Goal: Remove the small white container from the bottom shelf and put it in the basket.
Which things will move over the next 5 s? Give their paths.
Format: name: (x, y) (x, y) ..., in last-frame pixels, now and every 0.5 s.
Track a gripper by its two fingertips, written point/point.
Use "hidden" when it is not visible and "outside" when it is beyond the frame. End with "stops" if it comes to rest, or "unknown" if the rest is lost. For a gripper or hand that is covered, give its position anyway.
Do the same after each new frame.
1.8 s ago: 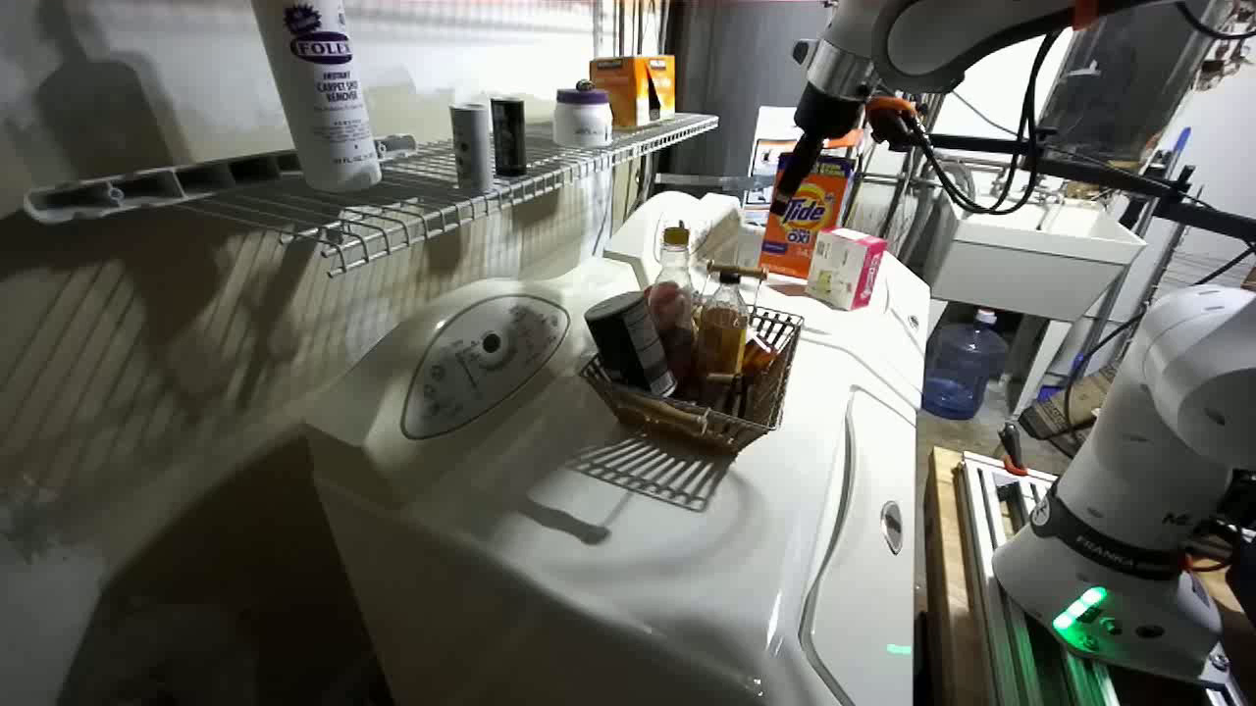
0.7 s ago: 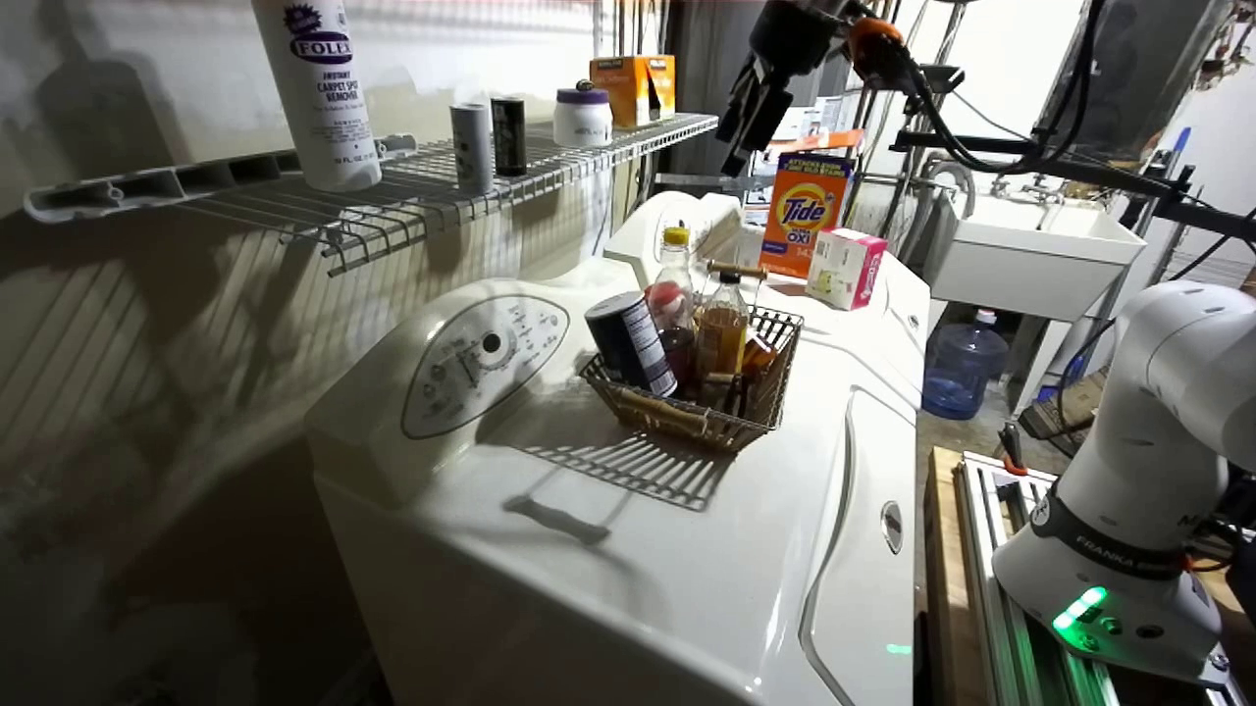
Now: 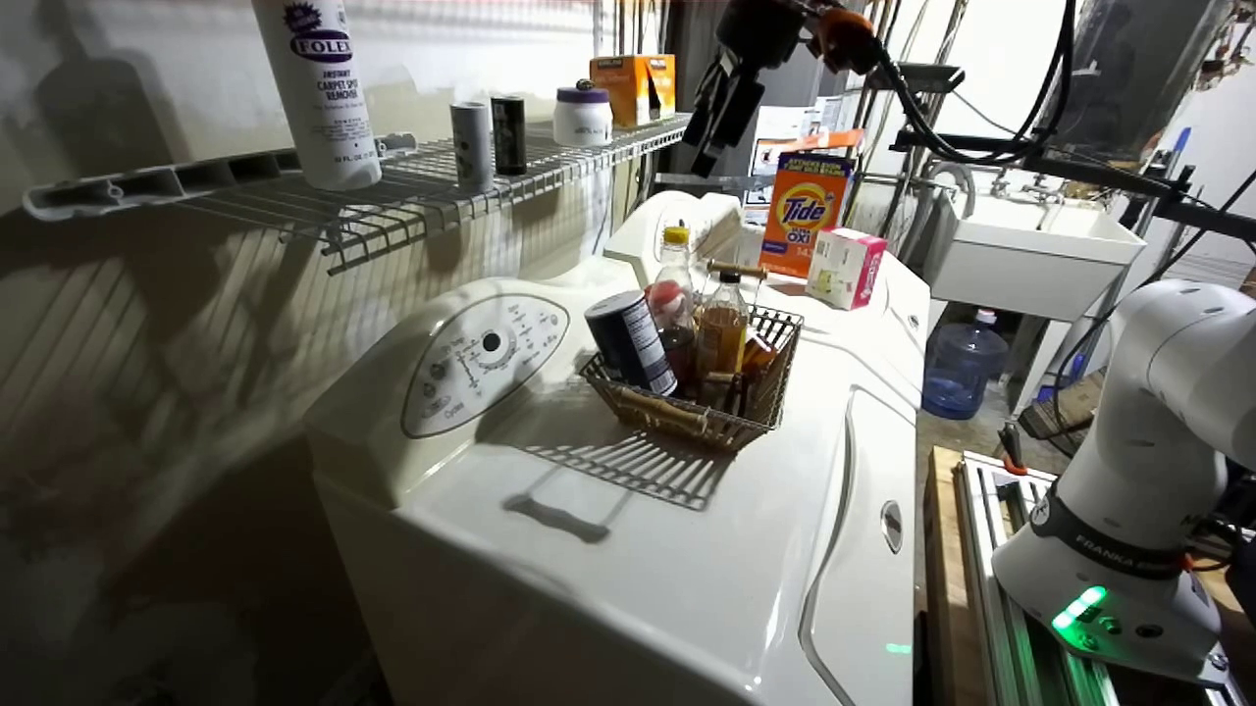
gripper: (690, 143)/(697, 172) (610, 99)/(621, 123) (544, 100)/(550, 118) (518, 95)/(508, 114) (520, 92)/(502, 113) (508, 93)/(486, 115) (496, 93)/(472, 115) (489, 95)/(463, 117) (477, 106)/(459, 120) (472, 110)/(458, 120) (479, 92)/(465, 101)

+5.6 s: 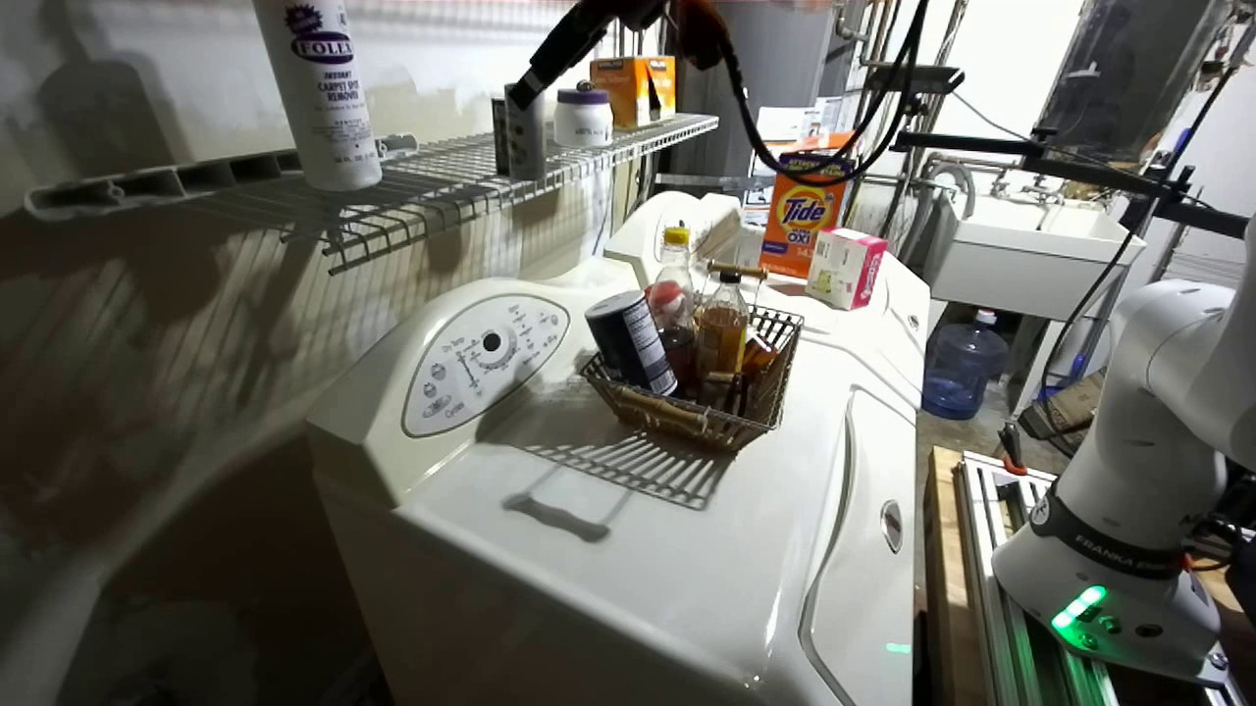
small white container: (526, 131) (590, 181) (653, 231) (696, 284) (718, 310) (714, 323) (700, 340) (694, 356) (692, 365) (689, 369) (694, 382)
gripper: (527, 91)/(516, 99) (594, 131)/(590, 140) (649, 193)/(648, 204) (692, 251)/(692, 263) (714, 275)/(713, 286) (712, 285)/(707, 294) (699, 308)/(694, 319) (685, 325)/(684, 340) (684, 331)/(685, 349) (672, 333)/(673, 351) (665, 336)/(664, 358)

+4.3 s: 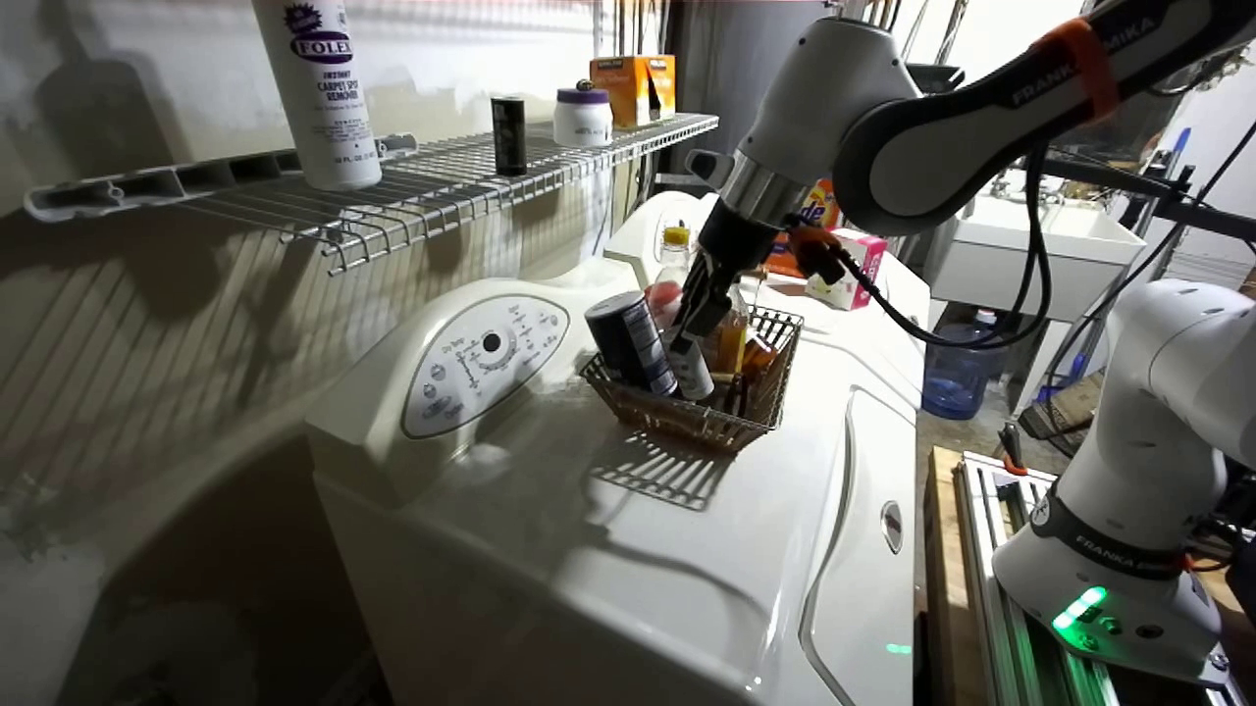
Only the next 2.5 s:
small white container: (687, 365) (692, 378) (698, 391) stops
gripper: (676, 332)/(677, 350) (666, 339)/(666, 356) (665, 323)/(664, 355) (665, 307)/(667, 338) (697, 269)/(712, 297) (739, 241)/(765, 265)

